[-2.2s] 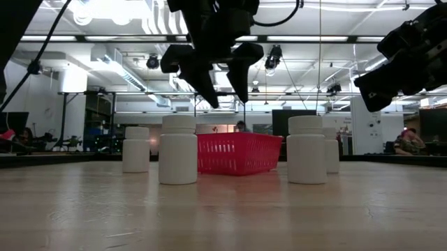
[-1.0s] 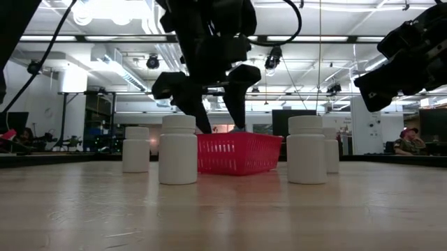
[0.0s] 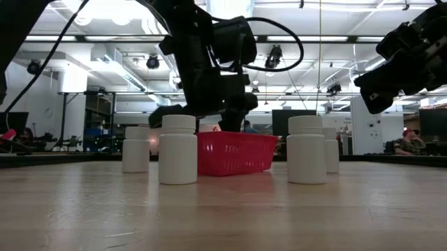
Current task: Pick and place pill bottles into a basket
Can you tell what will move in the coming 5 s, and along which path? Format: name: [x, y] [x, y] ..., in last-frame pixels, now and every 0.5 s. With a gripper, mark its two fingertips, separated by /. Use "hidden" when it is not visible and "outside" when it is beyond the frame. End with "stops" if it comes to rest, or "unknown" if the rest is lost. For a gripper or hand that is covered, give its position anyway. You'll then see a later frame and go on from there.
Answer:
white pill bottle: hidden hidden hidden hidden [242, 123] [252, 62] [254, 16] [251, 1] [247, 2] [235, 2] [211, 0]
robot's left gripper: [234, 155]/[206, 165] [236, 153]/[208, 163] [231, 154]/[208, 162] [227, 155]/[212, 160] [238, 120]/[226, 125] [246, 65]/[240, 68] [254, 12]/[254, 9] [250, 1]/outside [247, 8]/[248, 4] [233, 4]/outside outside
robot's right gripper: [357, 83]/[357, 83] [357, 83]/[357, 83] [357, 83]/[357, 83] [357, 83]/[357, 83] [356, 83]/[356, 83] [352, 56]/[352, 56] [337, 28]/[337, 28] outside outside outside outside

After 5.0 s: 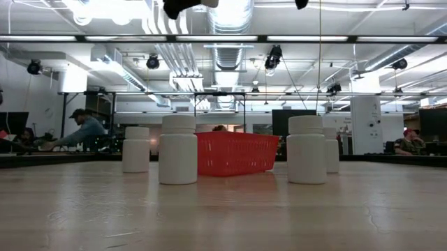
white pill bottle: [211, 0] hidden hidden hidden hidden [203, 1] [210, 12] [212, 13] [216, 27] stops
robot's left gripper: outside outside outside outside outside [204, 3]/outside [209, 21]/[208, 13] [210, 22]/[208, 14] [214, 37]/[213, 29] [217, 37]/[216, 29] [217, 37]/[216, 29]
robot's right gripper: outside outside outside outside outside outside outside outside outside/[234, 8] outside/[230, 19] [227, 1]/[229, 23]

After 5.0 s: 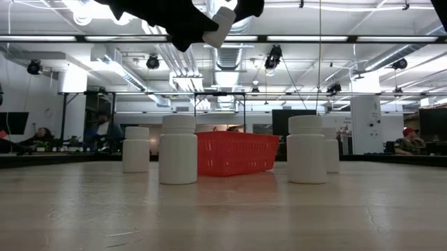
white pill bottle: [219, 27] [219, 29] [220, 28] [220, 28] [221, 26] [221, 27] [221, 29] [220, 31] [219, 29] [223, 29] [232, 44]
robot's left gripper: [217, 37]/[216, 29] [217, 38]/[216, 30] [218, 38]/[217, 30] [219, 35]/[218, 27] [219, 34]/[218, 27] [218, 37]/[217, 29] [217, 40]/[216, 32] [217, 40]/[215, 33] [217, 39]/[216, 31] [216, 39]/[215, 25] [199, 40]/[199, 28]
robot's right gripper: [227, 1]/[229, 23] [222, 7]/[226, 28] [222, 9]/[225, 28] [223, 13]/[225, 28] [222, 15]/[223, 29] [222, 16]/[224, 29] [222, 16]/[224, 29] [222, 19]/[224, 28] [223, 16]/[224, 25] [226, 15]/[227, 24] [239, 30]/[239, 39]

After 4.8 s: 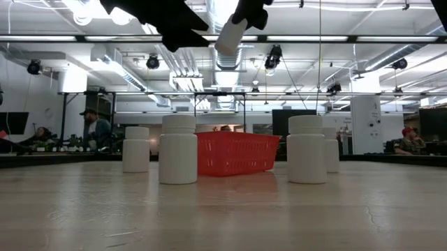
white pill bottle: [231, 35] [234, 56] [237, 78] [230, 70] [228, 91] [236, 107] [227, 108] [230, 120] [231, 130] [234, 136] [235, 139]
robot's left gripper: [207, 43]/[206, 29] [191, 30]/[193, 20] [191, 33]/[194, 23] [191, 35]/[194, 25] [188, 39]/[192, 31] [187, 41]/[191, 34] [175, 26]/[180, 19] [151, 23]/[151, 7] [136, 16]/outside [130, 36]/[125, 18] [131, 57]/[127, 45]
robot's right gripper: [235, 24]/[236, 32] [246, 54]/[246, 63] [240, 66]/[241, 74] [231, 57]/[233, 66] [230, 82]/[231, 89] [236, 97]/[238, 103] [227, 99]/[229, 104] [230, 107]/[232, 112] [232, 121]/[234, 125] [233, 126]/[235, 129] [236, 132]/[239, 134]

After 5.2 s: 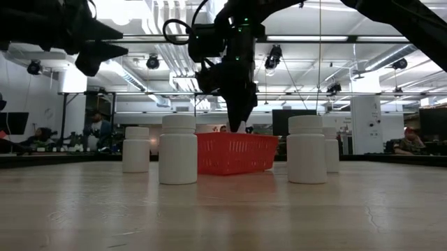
white pill bottle: [235, 139] [235, 139] [235, 139] [234, 140] [234, 143] [234, 146] stops
robot's left gripper: [129, 61]/[126, 49] [127, 73]/[121, 61] [127, 81]/[120, 69] [128, 81]/[121, 69] [128, 80]/[121, 68] [128, 80]/[121, 68] [128, 80]/[121, 68] [128, 80]/[121, 68] [128, 80]/[122, 68] [128, 79]/[122, 67] [130, 77]/[124, 64]
robot's right gripper: [235, 132]/[238, 134] [234, 132]/[237, 134] [234, 132]/[237, 134] [233, 131]/[237, 134] [235, 133]/[238, 136] [234, 133]/[238, 136] [234, 133]/[238, 136] [235, 112]/[241, 120] [255, 63]/[257, 78] [299, 89]/[295, 102] [298, 91]/[294, 102]

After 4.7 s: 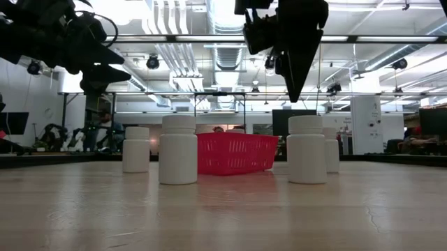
robot's left gripper: [128, 78]/[123, 65] [134, 75]/[130, 64] [154, 84]/[150, 75] [163, 81]/[160, 72] [167, 76]/[164, 67] [166, 75]/[164, 65] [151, 78]/[147, 66] [140, 69]/[135, 58] [136, 70]/[127, 59] [139, 80]/[130, 70] [133, 65]/[132, 63]
robot's right gripper: [299, 91]/[295, 103] [298, 89]/[295, 100] [294, 79]/[293, 89] [294, 79]/[293, 89] [296, 79]/[294, 89] [308, 92]/[305, 99] [325, 100]/[322, 106] [325, 104]/[323, 110] [322, 103]/[320, 111] [330, 113]/[327, 118] [326, 112]/[323, 118]

